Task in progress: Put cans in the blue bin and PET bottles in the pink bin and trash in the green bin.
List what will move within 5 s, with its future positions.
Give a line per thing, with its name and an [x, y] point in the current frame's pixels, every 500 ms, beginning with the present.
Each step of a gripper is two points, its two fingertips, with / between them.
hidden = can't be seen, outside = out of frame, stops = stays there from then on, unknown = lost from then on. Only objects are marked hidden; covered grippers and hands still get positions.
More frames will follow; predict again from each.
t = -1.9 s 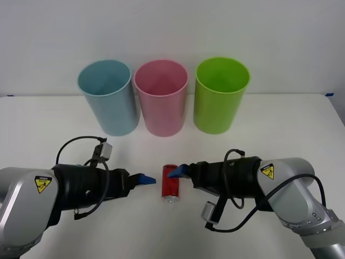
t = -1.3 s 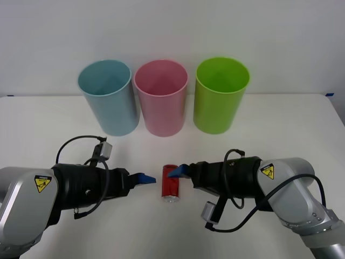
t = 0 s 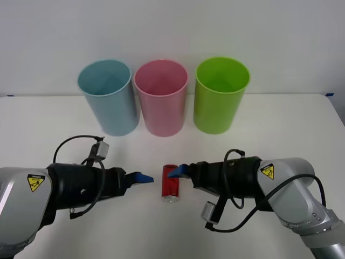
left gripper: [154, 180]/[127, 186] [144, 178]/[118, 187] [137, 176]/[113, 185] [130, 178]/[108, 177] [119, 182]/[96, 181] [107, 189]/[84, 187] [96, 200]/[74, 194] [88, 213]/[66, 200] [79, 226]/[58, 206] [70, 236]/[50, 211] [61, 248]/[43, 215]

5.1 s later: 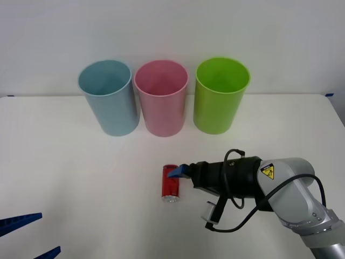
right gripper: [168, 175]/[194, 187] [168, 175]/[194, 187] [168, 175]/[194, 187] [168, 175]/[194, 187] [168, 175]/[194, 187] [166, 179]/[192, 191] [165, 179]/[190, 190] [163, 176]/[188, 186] [160, 175]/[186, 184] [158, 175]/[185, 182] [153, 174]/[183, 182]

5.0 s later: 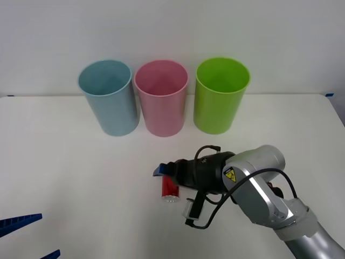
red soda can: [170, 183] [170, 183] [170, 183] [170, 183] [170, 183] [164, 184] [164, 183] [162, 181] [155, 175] [145, 165] [135, 157]
right gripper: [153, 174]/[183, 182] [153, 175]/[184, 182] [150, 177]/[183, 182] [149, 177]/[184, 182] [147, 177]/[182, 182] [153, 178]/[177, 182] [156, 179]/[173, 181] [154, 177]/[168, 179] [148, 170]/[162, 174] [139, 158]/[151, 165] [132, 147]/[142, 158]

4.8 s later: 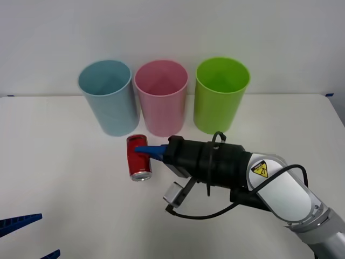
red soda can: [139, 158] [129, 156] [128, 133] [126, 110] [114, 91] [103, 70] [98, 59] [97, 55] [96, 52] [89, 59] [91, 58]
right gripper: [134, 149]/[146, 158] [129, 143]/[136, 158] [132, 122]/[131, 141] [136, 99]/[125, 124] [125, 83]/[108, 105] [113, 65]/[97, 83] [107, 55]/[93, 71] [106, 52]/[92, 66] [105, 49]/[92, 62] [98, 55]/[85, 69] [100, 55]/[88, 68]

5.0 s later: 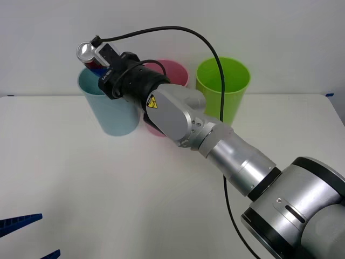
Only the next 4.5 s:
right gripper: [100, 55]/[88, 68] [100, 55]/[88, 68] [111, 48]/[82, 73] [112, 43]/[77, 72] [109, 41]/[79, 77] [135, 67]/[112, 108] [172, 103]/[158, 148] [200, 137]/[193, 184] [207, 164]/[205, 210] [207, 170]/[203, 214]

